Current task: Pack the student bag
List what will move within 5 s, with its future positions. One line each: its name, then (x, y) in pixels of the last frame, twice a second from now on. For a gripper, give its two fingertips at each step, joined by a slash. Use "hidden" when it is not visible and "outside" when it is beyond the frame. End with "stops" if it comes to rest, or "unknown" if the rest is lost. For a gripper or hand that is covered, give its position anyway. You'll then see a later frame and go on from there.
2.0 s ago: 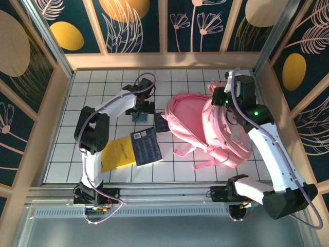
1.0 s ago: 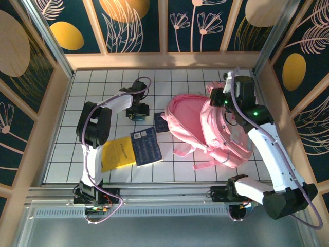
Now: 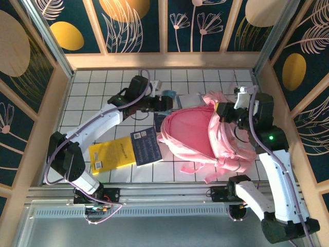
pink backpack: (210, 136) (212, 137) (213, 136) (214, 136) (216, 135) (221, 128) (223, 127) (220, 130) (222, 136) (230, 139) (231, 139)
small blue wallet: (166, 102) (199, 121) (205, 124) (211, 128) (215, 130) (222, 127) (223, 125) (220, 127) hidden hidden hidden
robot's left gripper: (162, 105)/(172, 104) (195, 123)/(203, 122) (216, 127)/(227, 124) (214, 125)/(227, 124) (200, 113)/(214, 115) (177, 91)/(192, 92) (164, 91)/(180, 92) (153, 97)/(169, 94) (157, 111)/(172, 106) (158, 107)/(173, 102) (155, 97)/(171, 92)
robot's right gripper: (217, 105)/(218, 105) (220, 105)/(220, 105) (220, 101)/(220, 101) (223, 100)/(223, 100) (235, 99)/(236, 99) (254, 92)/(254, 92) (257, 89)/(258, 89) (247, 93)/(247, 93) (225, 107)/(225, 107) (220, 112)/(228, 112) (202, 92)/(214, 94)

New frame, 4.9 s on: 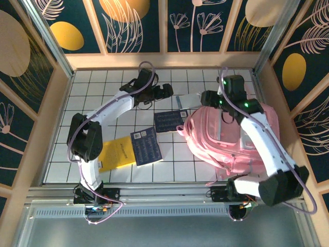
pale grey notebook: (190, 101) (190, 101) (187, 102) (184, 102) (178, 103) (179, 102) (180, 100) (177, 102) (168, 84) (161, 92) (152, 100)
robot's left gripper: (154, 98)/(170, 92) (163, 101)/(177, 96) (165, 102)/(179, 97) (166, 105)/(179, 100) (165, 105)/(178, 99) (167, 102)/(177, 95) (170, 98)/(177, 93) (173, 104)/(174, 103) (164, 86)/(166, 86) (155, 94)/(157, 93) (148, 102)/(149, 102)
robot's right gripper: (204, 97)/(217, 98) (201, 94)/(210, 97) (197, 95)/(205, 97) (189, 97)/(194, 98) (186, 98)/(190, 99) (184, 98)/(188, 99) (183, 98)/(186, 99) (183, 99)/(186, 101) (183, 83)/(192, 86) (186, 82)/(195, 84) (207, 108)/(216, 111)

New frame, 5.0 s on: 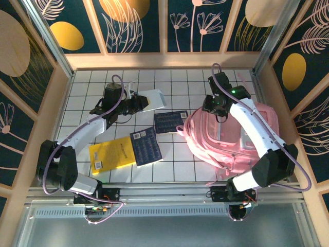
pink backpack: (231, 139) (231, 139) (231, 139) (230, 138) (227, 136) (223, 132) (217, 128) (207, 125) (204, 123) stops
pale grey notebook: (152, 100) (152, 102) (153, 103) (154, 104) (156, 105) (157, 105) (162, 106) (178, 111) hidden hidden hidden
robot's left gripper: (148, 102)/(149, 102) (148, 105)/(150, 104) (149, 104)/(150, 103) (149, 106)/(151, 105) (151, 109)/(152, 108) (151, 110)/(152, 109) (157, 107)/(159, 106) (173, 111)/(174, 111) (192, 121)/(194, 120) (216, 127)/(221, 126) (207, 127)/(218, 126)
robot's right gripper: (207, 108)/(216, 111) (213, 121)/(221, 124) (212, 123)/(214, 124) (212, 121)/(214, 122) (208, 124)/(212, 125) (209, 128)/(209, 128) (217, 104)/(217, 104) (214, 100)/(214, 100) (213, 96)/(213, 96) (213, 92)/(213, 92) (215, 93)/(215, 93)

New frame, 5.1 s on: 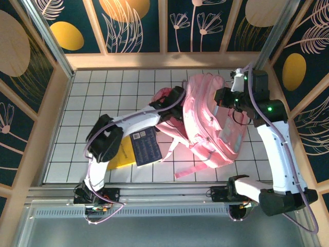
pink backpack: (203, 120) (201, 122) (208, 121) (221, 124) (237, 131) (241, 131) stops
robot's left gripper: (200, 122)/(211, 120) (183, 109)/(194, 106) (148, 102)/(163, 97) (128, 108)/(144, 101) (123, 114)/(139, 107) (138, 113)/(152, 106) (155, 102)/(168, 98) (161, 109)/(174, 105) stops
robot's right gripper: (216, 95)/(216, 95) (216, 100)/(217, 100) (224, 98)/(224, 98) (222, 100)/(222, 100) (232, 104)/(235, 105) (197, 94)/(209, 96) (179, 118)/(185, 125) (176, 121)/(181, 129) (175, 118)/(180, 127) (179, 114)/(185, 123) (176, 116)/(182, 123)

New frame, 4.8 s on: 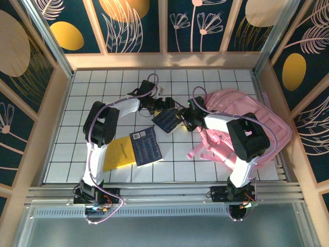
dark blue book: (170, 117) (170, 116) (171, 114) (172, 112) (175, 101) (178, 91) (180, 80) (178, 78) (175, 77) (174, 76) (172, 77)
robot's left gripper: (162, 111)/(174, 107) (162, 111)/(174, 107) (163, 112)/(175, 108) (163, 113)/(174, 106) (163, 114)/(174, 107) (146, 103)/(157, 94) (149, 93)/(149, 80) (155, 88)/(152, 76) (159, 91)/(157, 79) (163, 83)/(162, 78) (163, 80)/(163, 79)
robot's right gripper: (178, 116)/(184, 125) (174, 113)/(179, 120) (177, 111)/(180, 115) (174, 108)/(177, 114) (175, 109)/(177, 112) (180, 100)/(181, 101) (185, 81)/(185, 82) (181, 79)/(181, 80) (182, 78)/(182, 79) (179, 78)/(179, 78) (178, 78)/(180, 84)

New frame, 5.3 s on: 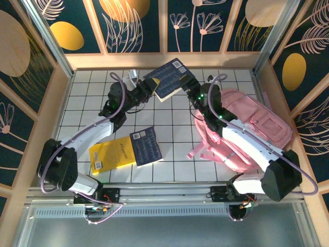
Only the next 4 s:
pink backpack: (242, 130) (242, 130) (242, 130) (241, 130) (236, 128) (227, 125) (200, 112) (191, 109) (191, 110)
dark blue book: (169, 80) (161, 91) (163, 99) (162, 99) (160, 100) (157, 99) (151, 95) (161, 100) (166, 108)
robot's left gripper: (158, 82)/(158, 81) (151, 92)/(152, 91) (151, 97)/(152, 97) (151, 98)/(152, 97) (151, 98)/(152, 98) (147, 97)/(148, 97) (141, 94)/(143, 93) (150, 99)/(151, 98) (155, 105)/(155, 105)
robot's right gripper: (184, 78)/(191, 88) (224, 80)/(234, 92) (229, 94)/(234, 101) (226, 99)/(230, 106) (225, 103)/(226, 104) (214, 92)/(215, 92) (204, 88)/(204, 88) (205, 80)/(205, 80) (202, 80)/(202, 80)

